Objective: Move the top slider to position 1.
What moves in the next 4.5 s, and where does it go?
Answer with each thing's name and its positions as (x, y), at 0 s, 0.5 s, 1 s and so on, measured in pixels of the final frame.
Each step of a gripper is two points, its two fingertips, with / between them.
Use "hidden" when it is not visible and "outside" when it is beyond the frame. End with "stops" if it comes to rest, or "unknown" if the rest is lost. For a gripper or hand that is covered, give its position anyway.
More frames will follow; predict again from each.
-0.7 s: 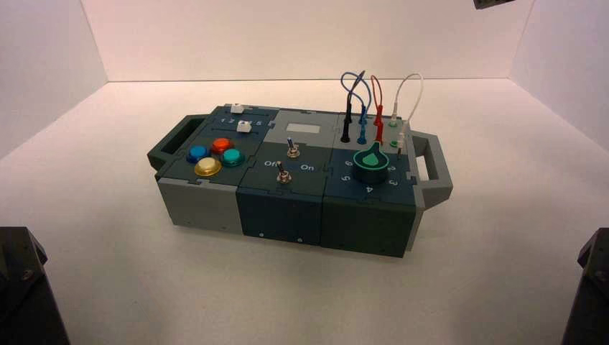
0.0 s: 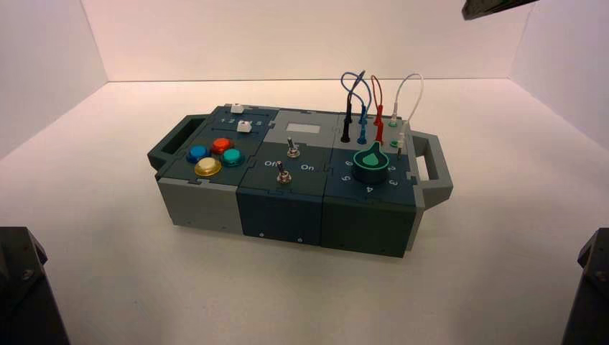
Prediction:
robot's left gripper: outside (91, 25)/(91, 25) (107, 35)/(107, 35) (111, 45)/(111, 45) (113, 51)/(113, 51) (112, 47)/(112, 47) (111, 45)/(111, 45) stops
robot's right gripper: (487, 7)/(488, 7) (455, 37)/(455, 37) (373, 21)/(373, 21) (294, 43)/(295, 43) (264, 77)/(264, 77) (251, 93)/(252, 93) (249, 103)/(249, 103) (248, 108)/(248, 108) (244, 107)/(244, 107) (238, 106)/(238, 106)

